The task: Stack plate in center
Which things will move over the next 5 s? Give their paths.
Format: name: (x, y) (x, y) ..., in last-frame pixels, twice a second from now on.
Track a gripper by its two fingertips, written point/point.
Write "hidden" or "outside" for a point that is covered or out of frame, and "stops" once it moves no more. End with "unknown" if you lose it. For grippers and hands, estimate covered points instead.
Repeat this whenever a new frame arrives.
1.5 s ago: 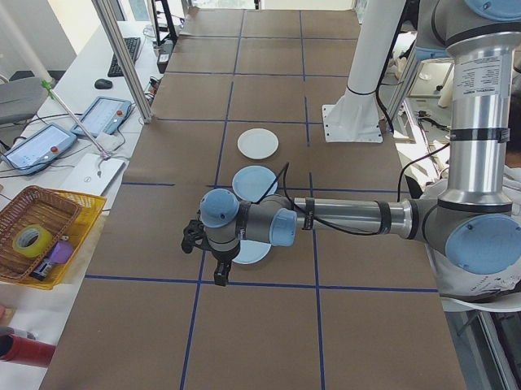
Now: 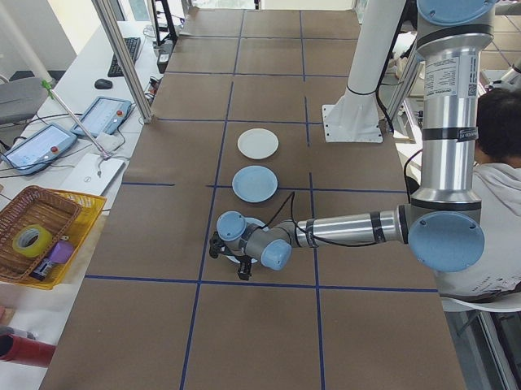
light blue plate: (247, 241) (252, 236) (256, 231) (251, 215) (249, 190) (252, 186) stops
robot gripper: (241, 278)/(247, 279) (242, 272)/(248, 273) (243, 266)/(248, 266) (237, 254)/(242, 254) (230, 224)/(236, 224) (230, 205)/(236, 206) (231, 189)/(238, 190) (235, 174)/(240, 176) (239, 159)/(243, 162) (242, 149)/(246, 152) (244, 149)/(248, 152)

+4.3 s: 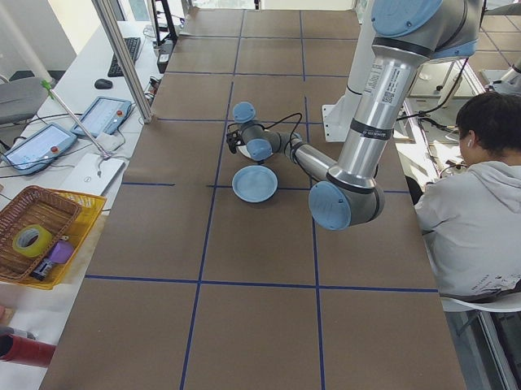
white plate: (258, 144) (258, 144) (259, 144) (261, 144) (264, 144) (257, 147) (252, 155) (252, 173) (255, 181) stops
robot gripper: (241, 149)/(245, 152) (243, 149)/(247, 152) (244, 149)/(249, 152) (245, 149)/(249, 152) (246, 149)/(250, 152) (237, 156)/(241, 159) (230, 167)/(235, 171) (230, 188)/(235, 191) (232, 194)/(237, 197) (217, 218)/(223, 220) (199, 244)/(206, 246)

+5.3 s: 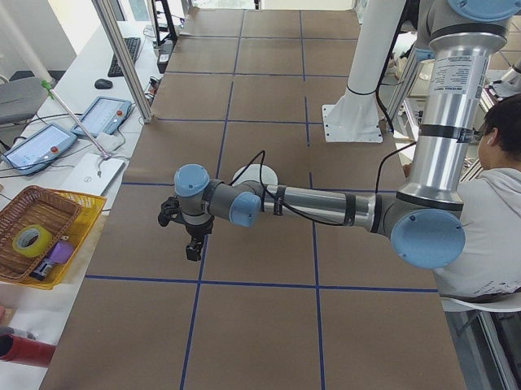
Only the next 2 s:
robot gripper: (190, 259)/(197, 260) (198, 271)/(205, 272) (206, 283)/(213, 283) (212, 291)/(219, 292) (212, 292)/(220, 293)

